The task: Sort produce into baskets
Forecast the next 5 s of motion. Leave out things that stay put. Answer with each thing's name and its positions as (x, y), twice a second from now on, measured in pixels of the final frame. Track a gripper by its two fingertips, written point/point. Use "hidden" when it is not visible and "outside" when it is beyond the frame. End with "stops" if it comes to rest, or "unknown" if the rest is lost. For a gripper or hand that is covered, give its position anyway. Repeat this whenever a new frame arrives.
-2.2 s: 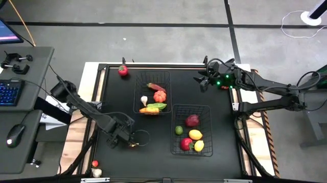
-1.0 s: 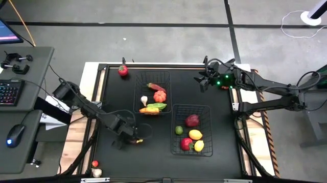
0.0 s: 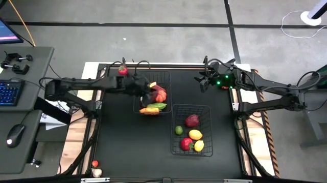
left gripper: (151, 100)/(154, 93) (146, 93)/(151, 83) (143, 91)/(147, 80) (142, 92)/(146, 81) (142, 92)/(146, 81) (142, 92)/(146, 82) (141, 87)/(146, 76) (141, 84)/(146, 74) stops
right gripper: (194, 78)/(199, 72) (203, 75)/(208, 69) (208, 76)/(214, 70) (211, 79)/(217, 73) (213, 84)/(219, 77) (214, 92)/(219, 83) (215, 90)/(223, 82) (217, 86)/(227, 81) stops

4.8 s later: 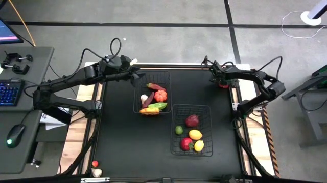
red bell pepper: (223, 82) (223, 82) (223, 82) hidden hidden hidden (162, 81) (161, 84) (150, 100) stops
left gripper: (141, 84)/(146, 74) (141, 84)/(146, 74) (141, 84)/(146, 74) (141, 84)/(145, 74) (140, 84)/(145, 73) (139, 82)/(144, 72) (138, 81)/(143, 71) (138, 81)/(143, 71) (134, 78)/(139, 69) (126, 71)/(135, 66) (118, 64)/(131, 64)
right gripper: (218, 85)/(228, 81) (218, 85)/(228, 81) (218, 85)/(228, 81) (207, 79)/(212, 72) (192, 80)/(196, 72) (177, 83)/(180, 74) (161, 86)/(164, 76) (159, 89)/(163, 79) (156, 85)/(163, 77) (156, 82)/(164, 76) (156, 80)/(164, 74)

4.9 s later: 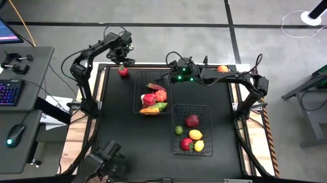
red pomegranate: (123, 71) (123, 71) (122, 71) (121, 72) (123, 62) (133, 57) (154, 72) (176, 96) (182, 111) (182, 121) (185, 130)
left gripper: (119, 65)/(131, 65) (118, 63)/(131, 64) (117, 66)/(130, 67) (116, 71)/(128, 72) (119, 63)/(129, 63) (130, 62)/(137, 56) (151, 78)/(157, 68) (173, 100)/(179, 91) (179, 116)/(185, 107) (170, 107)/(177, 97) (158, 85)/(167, 72)
right gripper: (156, 80)/(164, 74) (156, 80)/(164, 74) (155, 79)/(163, 74) (155, 79)/(163, 74) (155, 79)/(163, 74) (161, 74)/(167, 68) (174, 69)/(181, 62) (187, 67)/(195, 61) (191, 67)/(200, 62) (198, 69)/(208, 65) (211, 72)/(221, 68)

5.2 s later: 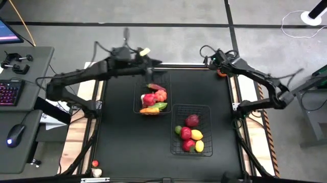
orange: (222, 71) (222, 71) (222, 71) (222, 72) (222, 72) (222, 73) (221, 74) (218, 74) (196, 77) (189, 117) (187, 113)
left gripper: (153, 76)/(162, 62) (132, 72)/(141, 63) (123, 70)/(131, 64) (123, 70)/(130, 65) (122, 74)/(129, 69) (121, 76)/(129, 71) (122, 77)/(129, 72) (122, 78)/(130, 73) (126, 74)/(133, 68) (139, 93)/(142, 85) (133, 110)/(139, 104)
right gripper: (216, 73)/(227, 70) (217, 74)/(228, 71) (217, 74)/(228, 72) (217, 74)/(228, 72) (217, 75)/(228, 72) (217, 75)/(228, 73) (216, 76)/(226, 74) (213, 77)/(223, 74) (194, 82)/(196, 72) (191, 123)/(190, 111) (189, 119)/(190, 108)

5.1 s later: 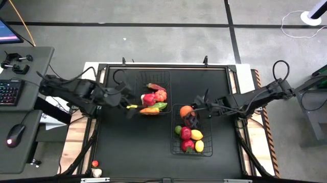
orange: (186, 112) (188, 123) (186, 116) (183, 118) stops
left gripper: (132, 114)/(138, 107) (122, 118)/(129, 112) (122, 119)/(131, 114) (122, 125)/(130, 120) (117, 136)/(125, 133) (109, 151)/(117, 150) (101, 166)/(109, 166) (98, 169)/(105, 170) (96, 169)/(103, 170) (93, 165)/(101, 166) (93, 162)/(101, 164)
right gripper: (189, 118)/(190, 107) (189, 128)/(189, 117) (184, 121)/(188, 111) (184, 124)/(184, 113) (185, 124)/(182, 114) (187, 122)/(182, 113) (188, 120)/(181, 112) stops

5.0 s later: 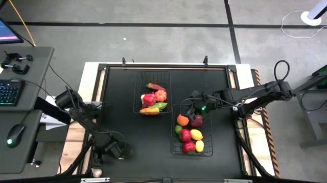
small red fruit: hidden (95, 163) (95, 163) (105, 157) (129, 143) (153, 129) (176, 123) stops
left gripper: (93, 162)/(101, 164) (93, 165)/(100, 164) (92, 166)/(99, 163) (102, 160)/(108, 157) (127, 145)/(131, 142) (151, 131)/(155, 126) (174, 125)/(179, 120) (170, 129)/(177, 123) (145, 141)/(154, 135) (113, 163)/(121, 163) (98, 175)/(105, 177)
right gripper: (188, 119)/(181, 113) (188, 119)/(181, 112) (187, 118)/(181, 112) (187, 117)/(181, 110) (187, 114)/(183, 107) (187, 112)/(185, 104) (184, 100)/(188, 90) (186, 93)/(192, 84) (187, 94)/(193, 84) (188, 106)/(193, 95) (192, 125)/(190, 113)

